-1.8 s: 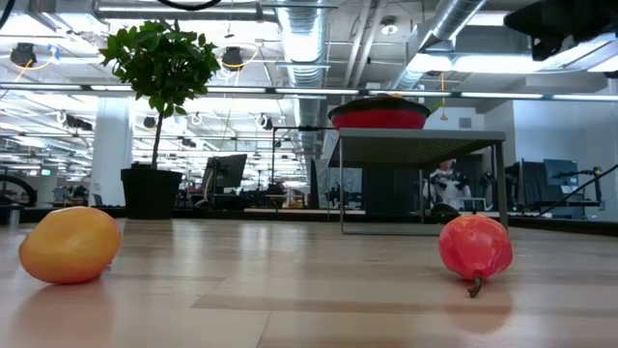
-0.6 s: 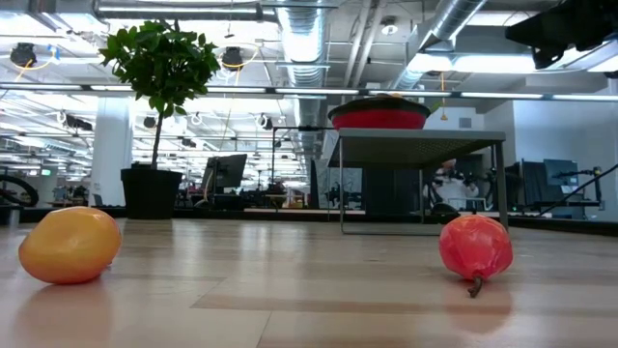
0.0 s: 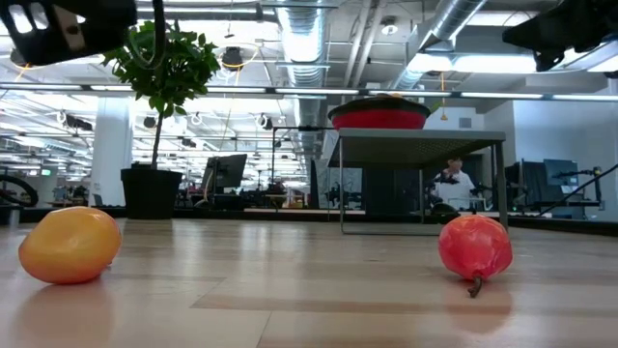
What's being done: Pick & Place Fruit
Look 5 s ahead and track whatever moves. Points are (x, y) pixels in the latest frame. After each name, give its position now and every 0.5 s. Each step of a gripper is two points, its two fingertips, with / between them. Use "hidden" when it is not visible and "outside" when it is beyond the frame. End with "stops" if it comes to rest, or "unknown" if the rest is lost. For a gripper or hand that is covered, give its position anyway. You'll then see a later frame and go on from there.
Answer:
yellow-orange mango: (70, 246) (70, 246) (70, 246) (70, 246) (70, 246) (70, 246) (70, 246) (69, 246) (81, 244) (101, 240) (122, 221)
robot's left gripper: (126, 7)/(126, 6) outside outside (217, 34)/(218, 34) (198, 83)/(216, 27) (40, 97)/outside (1, 179)/(75, 103) (71, 213)/(149, 157) (38, 272)/(126, 228) (78, 263)/(129, 238) (103, 255)/(143, 235)
robot's right gripper: (504, 38)/(504, 38) (505, 41)/(505, 41) (506, 47)/(506, 47) (506, 47)/(506, 47) (507, 56)/(507, 56) stops

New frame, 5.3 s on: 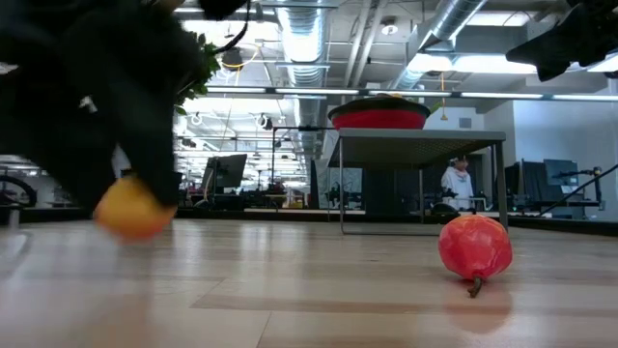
yellow-orange mango: (134, 207) (292, 52) (326, 8) (324, 20) (342, 40) (360, 59) (363, 74) (364, 89) (364, 101) stops
robot's left gripper: (131, 234)/(168, 213) (288, 72)/(306, 51) (326, 17)/(336, 0) (324, 28)/(334, 15) (349, 53)/(356, 42) (363, 68)/(371, 60) (365, 82)/(374, 77) (362, 87)/(373, 81) (358, 79)/(376, 70) (362, 39)/(373, 29) (367, 29)/(373, 23)
robot's right gripper: (508, 58)/(508, 58) (508, 58)/(508, 58) (506, 51)/(506, 51) (505, 44)/(505, 44) (505, 46)/(505, 46) (504, 48)/(504, 48) stops

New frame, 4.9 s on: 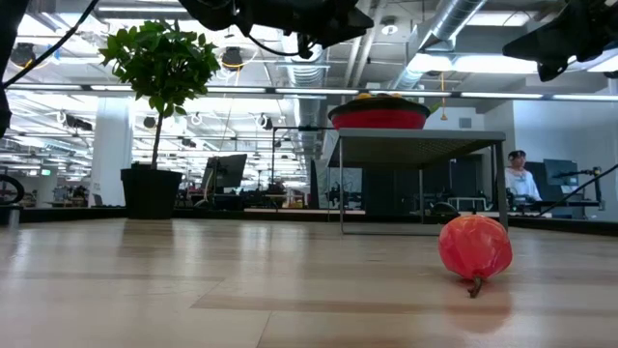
robot's left gripper: (366, 30)/(373, 24) outside outside outside outside outside outside outside outside outside outside
robot's right gripper: (504, 52)/(504, 52) (504, 53)/(504, 53) (506, 62)/(506, 62) (507, 64)/(507, 64) (526, 35)/(526, 35) outside outside (444, 9)/(444, 9) (438, 87)/(436, 96) (413, 87)/(451, 128) (399, 173)/(456, 205)

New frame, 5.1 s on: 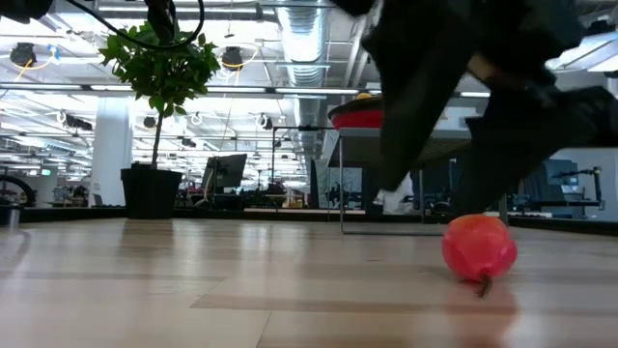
red pear with stem: (479, 249) (506, 255) (510, 256) (513, 257) (515, 257) (512, 256) (497, 255) (502, 256) (492, 229) (454, 160) (423, 108)
robot's right gripper: (391, 186)/(451, 219) (438, 234)/(492, 253) (415, 166)/(434, 176) (363, 69)/(357, 87) (351, 81)/(339, 92) (441, 59)/(376, 85) (498, 175)/(411, 185) (568, 280)/(448, 267) (545, 268)/(468, 265) (487, 207)/(452, 212) (416, 60)/(398, 72)

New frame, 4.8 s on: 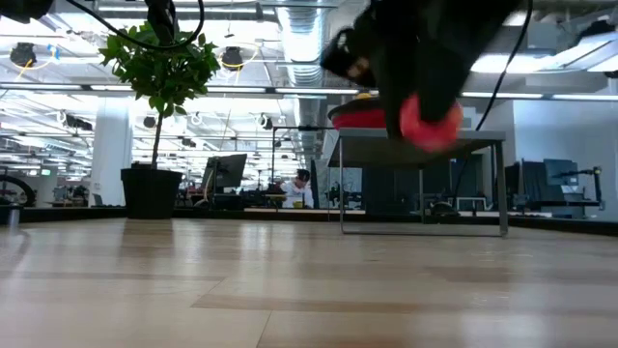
red pear with stem: (431, 119) (412, 92) (394, 65) hidden hidden hidden hidden hidden hidden hidden hidden
robot's left gripper: outside outside outside outside outside outside outside outside (201, 11)/(201, 11) (207, 25)/(206, 25) (191, 49)/(191, 49)
robot's right gripper: (428, 130)/(404, 140) (394, 6)/(386, 17) (386, 41)/(386, 45) (370, 98)/(370, 100) (373, 74)/(374, 79) (391, 47)/(390, 51) (382, 32)/(381, 32) (400, 13)/(400, 14) outside outside outside

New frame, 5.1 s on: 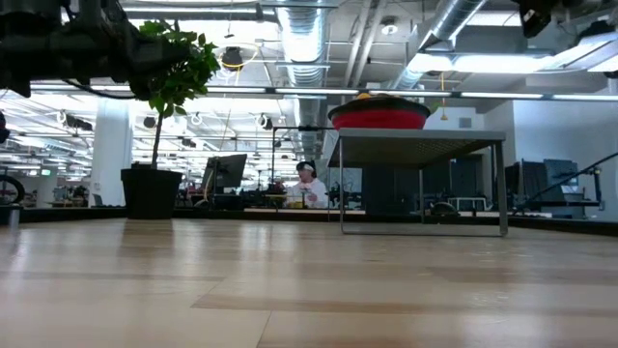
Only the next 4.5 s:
robot's right gripper: outside outside (537, 5)/(537, 5) (543, 1)/(543, 1) (519, 59)/(519, 59) (504, 69)/(504, 69) (492, 93)/(492, 93) (490, 88)/(490, 88) (482, 95)/(482, 95) (482, 96)/(482, 96)

